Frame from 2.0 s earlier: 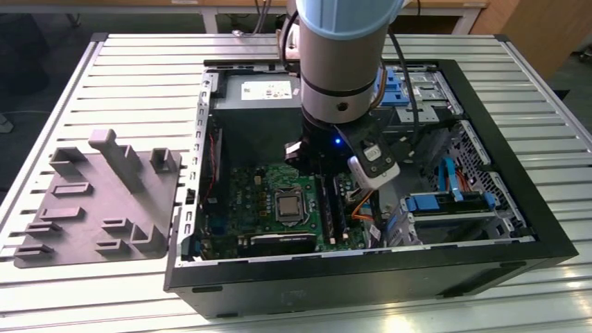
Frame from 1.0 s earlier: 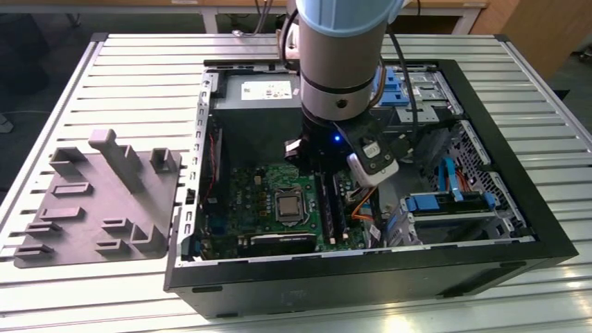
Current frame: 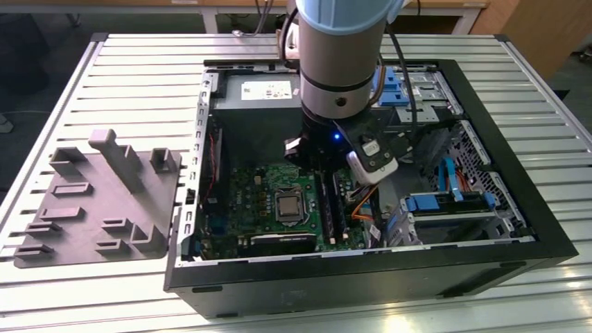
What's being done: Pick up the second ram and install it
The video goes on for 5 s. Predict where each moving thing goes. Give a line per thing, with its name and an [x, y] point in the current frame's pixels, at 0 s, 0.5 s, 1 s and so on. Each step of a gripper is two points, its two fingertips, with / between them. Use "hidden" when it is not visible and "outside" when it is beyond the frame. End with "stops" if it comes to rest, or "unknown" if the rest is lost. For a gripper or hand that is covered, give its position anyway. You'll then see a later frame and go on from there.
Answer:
gripper: [328, 181]/[328, 181] [328, 179]/[328, 179] [327, 176]/[327, 176] [327, 172]/[327, 172] stops

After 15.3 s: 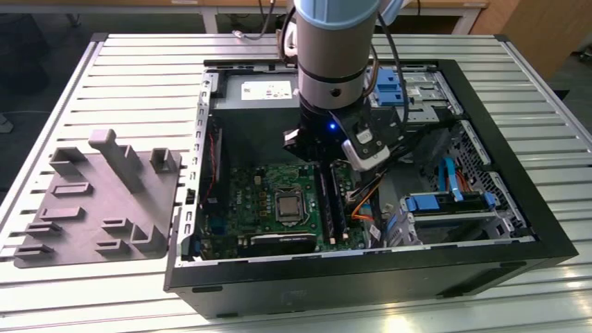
gripper: [326, 171]/[325, 171] [326, 175]/[326, 175] [327, 179]/[327, 179] [328, 182]/[327, 182] [328, 186]/[328, 186] [329, 188]/[328, 189] [329, 190]/[329, 190] [329, 192]/[329, 192] [330, 194]/[329, 194] [330, 197]/[330, 197] [331, 200]/[330, 200]

